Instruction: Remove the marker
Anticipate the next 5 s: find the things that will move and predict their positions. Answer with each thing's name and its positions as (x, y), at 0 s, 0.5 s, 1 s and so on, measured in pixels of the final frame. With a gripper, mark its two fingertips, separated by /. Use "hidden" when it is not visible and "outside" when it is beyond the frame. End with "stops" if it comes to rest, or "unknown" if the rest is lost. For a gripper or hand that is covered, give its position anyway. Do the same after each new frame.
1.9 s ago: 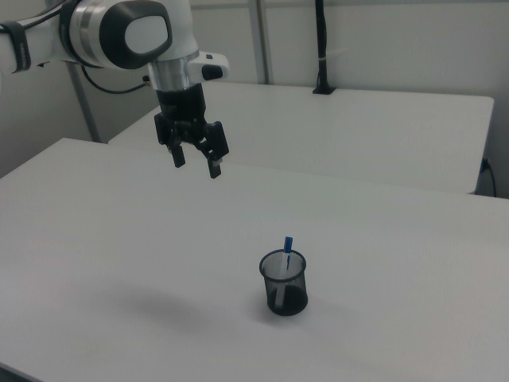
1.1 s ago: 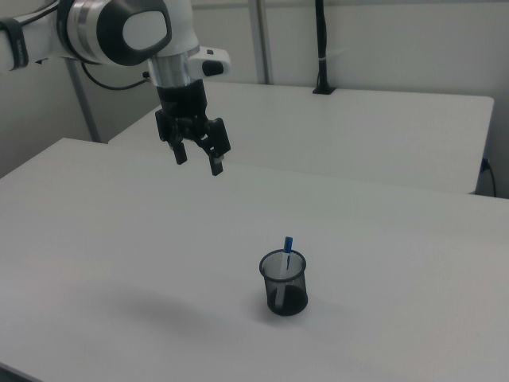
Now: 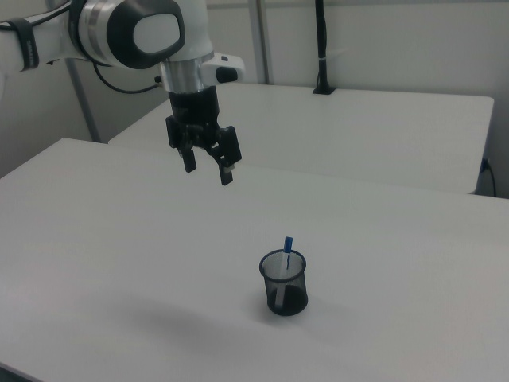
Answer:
gripper: (227, 182)/(194, 171) (238, 182)/(203, 169) (284, 193)/(248, 179) (305, 210)/(267, 197) (305, 230)/(274, 221) (301, 236)/(275, 229) (308, 237)/(283, 233) (305, 240)/(280, 237) (297, 244)/(280, 241) (292, 245)/(285, 244) (299, 241)/(292, 240)

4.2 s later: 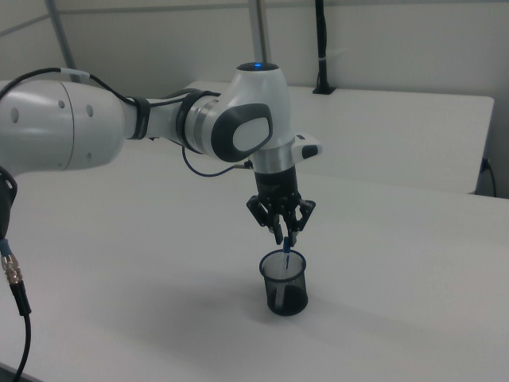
blue and white marker: (283, 274) (287, 274) (263, 263) (220, 242) (185, 239) (182, 291) (185, 311) (194, 315) (209, 318) (223, 320) (221, 320)
gripper: (294, 244)/(282, 243) (293, 246)/(285, 245) (301, 231)/(293, 230) (279, 186)/(271, 184) (192, 205)/(185, 202) (189, 272)/(182, 272) (193, 284)/(185, 284) (209, 285)/(192, 284) (222, 262)/(189, 260) (234, 185)/(194, 181) (226, 182)/(187, 173)

